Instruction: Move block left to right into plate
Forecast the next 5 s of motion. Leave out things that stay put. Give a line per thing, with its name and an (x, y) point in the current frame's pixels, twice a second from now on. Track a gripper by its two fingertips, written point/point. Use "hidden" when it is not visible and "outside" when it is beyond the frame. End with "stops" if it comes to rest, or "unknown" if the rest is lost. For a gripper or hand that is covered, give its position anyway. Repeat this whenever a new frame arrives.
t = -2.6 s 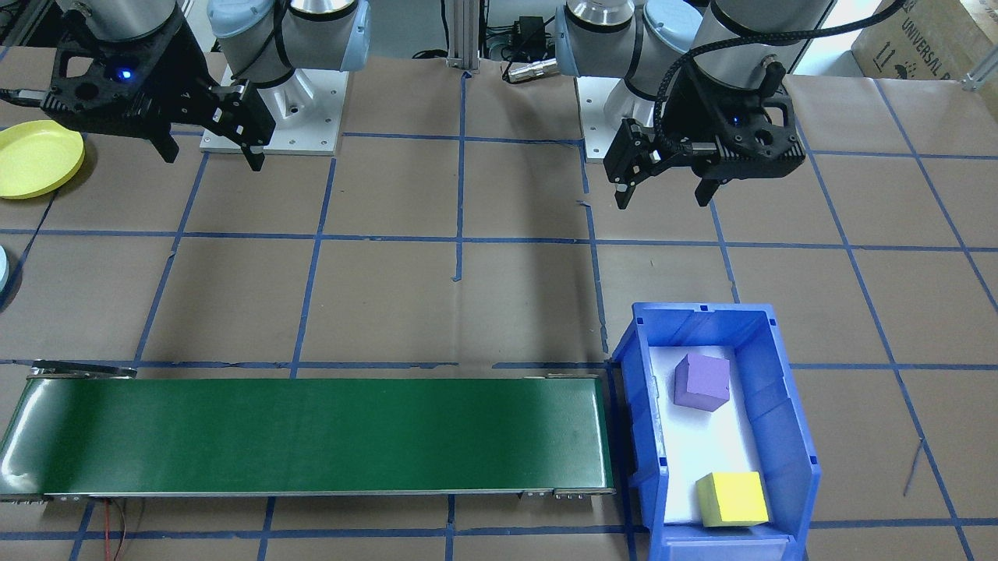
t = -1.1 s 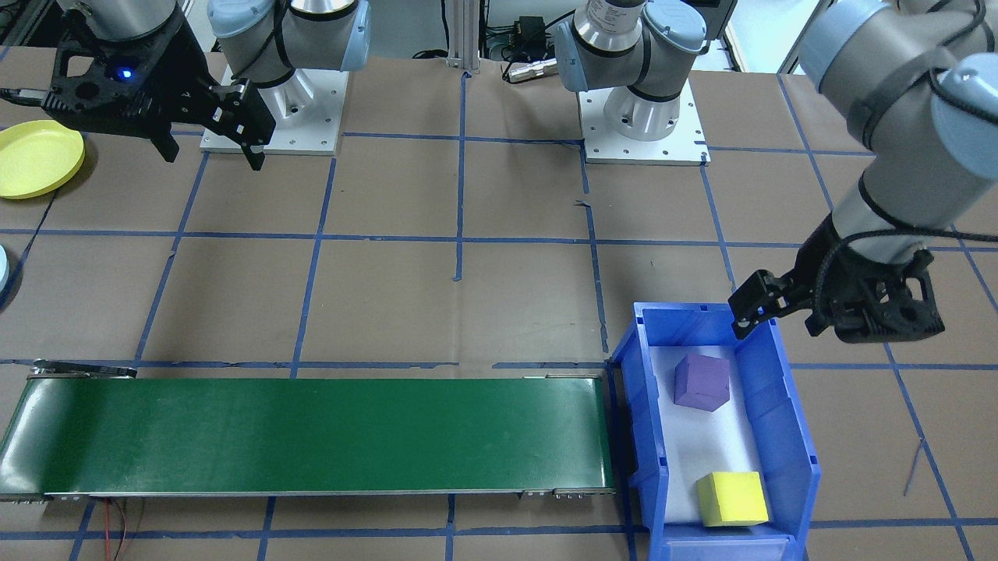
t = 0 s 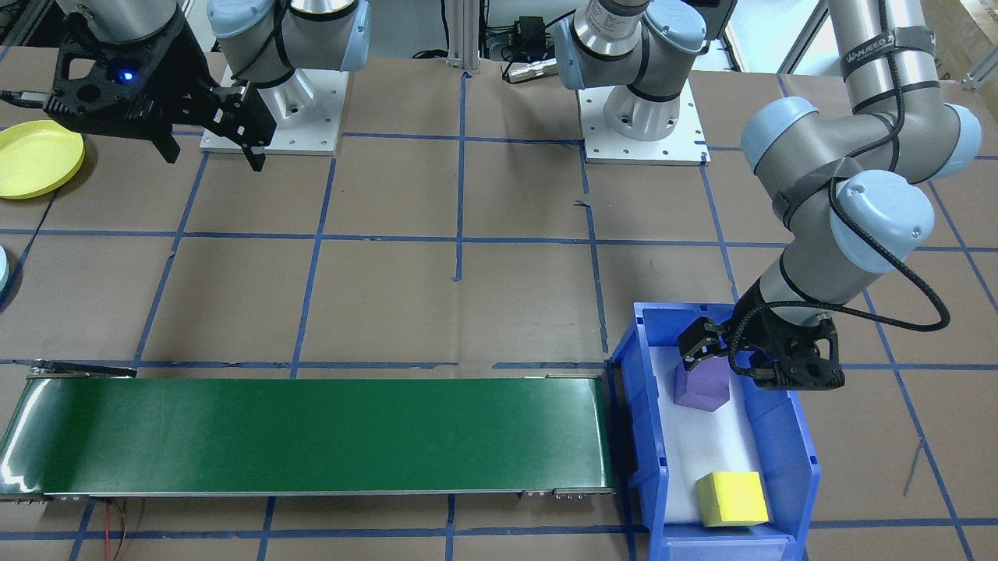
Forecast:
purple cube: (702, 380) (702, 380) (702, 380) (702, 380) (702, 380) (698, 370) (694, 356) (655, 377) (606, 411) (560, 437) (531, 431)
right gripper: (688, 365)/(745, 372) (680, 364)/(737, 376) (676, 364)/(731, 380) (677, 368)/(729, 383) (678, 371)/(727, 386) (672, 359)/(728, 367) (663, 341)/(729, 342) (628, 357)/(691, 357) (583, 385)/(639, 386) (554, 401)/(609, 406) (586, 369)/(669, 384)

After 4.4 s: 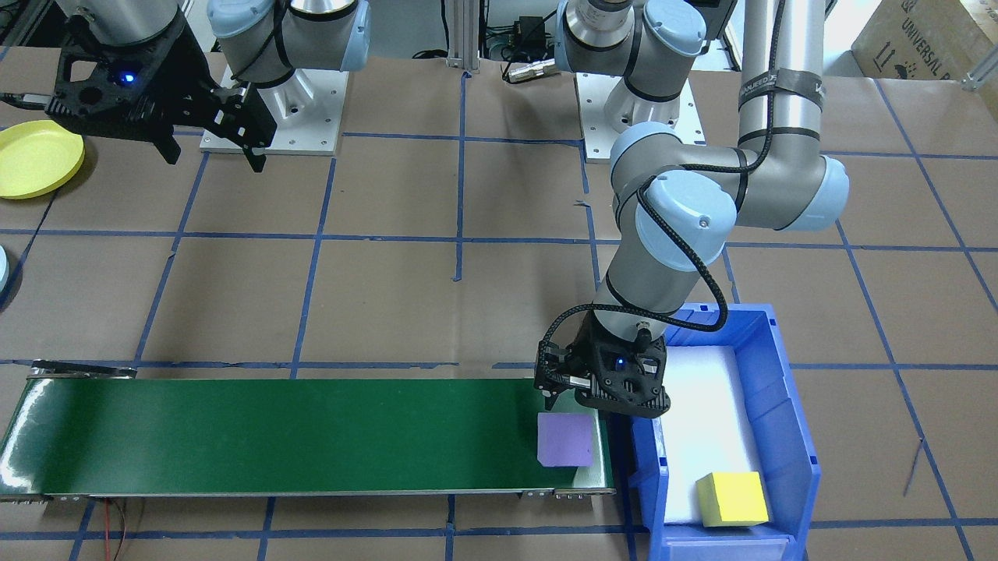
purple cube: (566, 438) (536, 432) (509, 430) (483, 430) (457, 430) (431, 430) (406, 431) (380, 431) (356, 432) (332, 432) (308, 432)
yellow cube: (731, 499) (731, 499) (731, 499) (731, 499) (731, 499) (730, 488) (726, 465) (723, 441) (698, 424) (631, 420) (563, 415)
left gripper: (173, 162)/(259, 170) (173, 162)/(259, 170) (173, 162)/(259, 170) (173, 162)/(259, 170) (173, 162)/(259, 170) (172, 162)/(258, 170) (169, 162)/(256, 170) (167, 162)/(254, 170) (154, 185)/(240, 191) (120, 257)/(200, 257) (86, 328)/(159, 323)
right gripper: (547, 407)/(597, 410) (580, 375)/(658, 388) (617, 388)/(700, 403) (656, 435)/(729, 444) (694, 481)/(759, 485) (713, 496)/(774, 495) (707, 472)/(771, 465) (701, 448)/(769, 436) (676, 429)/(744, 415) (611, 419)/(673, 412) (546, 410)/(601, 408)

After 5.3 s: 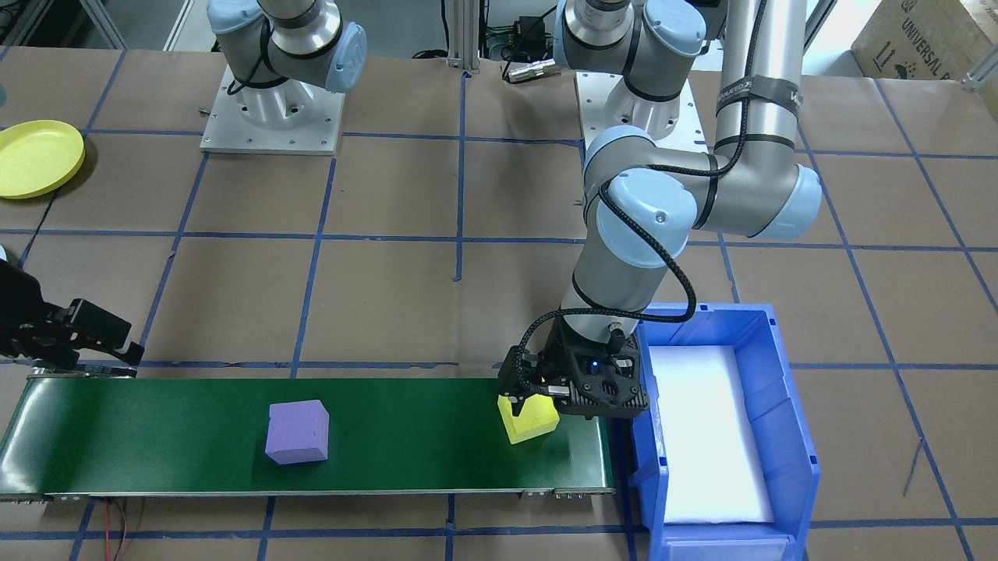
purple cube: (296, 432) (273, 432) (250, 432) (225, 432) (199, 432) (174, 432) (150, 432) (124, 432) (96, 432) (74, 432) (52, 432)
yellow cube: (529, 413) (506, 411) (483, 410) (458, 411) (434, 411) (410, 411) (386, 411) (362, 411) (336, 411) (311, 412) (286, 413)
left gripper: (69, 365)/(139, 357) (49, 399)/(120, 391) (32, 425)/(104, 415) (24, 430)/(96, 418) (17, 435)/(88, 421) (14, 437)/(86, 421) (18, 434)/(89, 418) (22, 431)/(92, 416) (23, 430)/(93, 415) (16, 436)/(79, 424) (9, 442)/(66, 434)
right gripper: (513, 405)/(564, 407) (565, 325)/(639, 327) (604, 265)/(693, 268) (610, 257)/(697, 258) (616, 248)/(701, 248) stops

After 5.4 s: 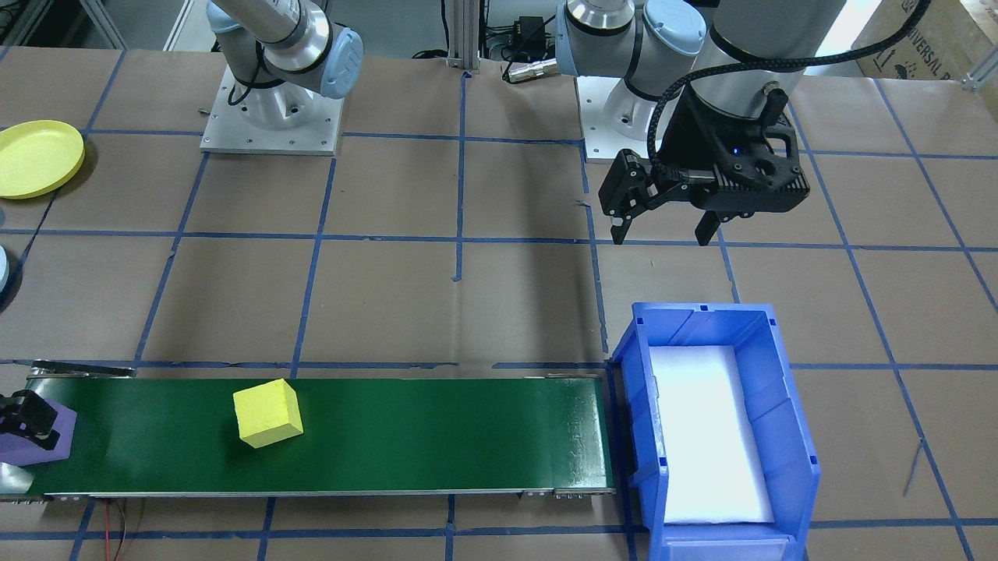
yellow cube: (267, 413) (241, 413) (216, 412) (192, 411) (167, 411) (142, 411) (117, 411) (92, 411) (68, 411) (52, 408) (39, 403)
left gripper: (3, 447)/(55, 441) outside outside outside outside outside outside (0, 390)/(44, 377) (4, 423)/(69, 402) stops

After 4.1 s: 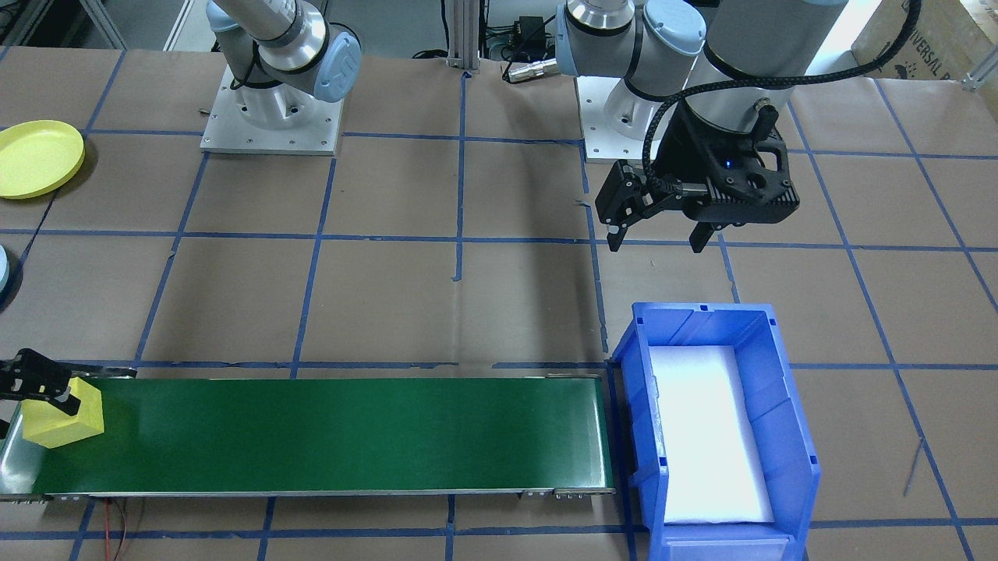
yellow cube: (62, 411) (49, 407) (36, 401) (16, 310) (4, 223) (12, 161) (20, 161) (27, 162) stops
left gripper: (5, 432)/(76, 408) (2, 425)/(74, 404) (0, 418)/(72, 399) outside outside (0, 175)/(16, 162) outside outside outside (70, 207)/(170, 193) (126, 183)/(225, 174)

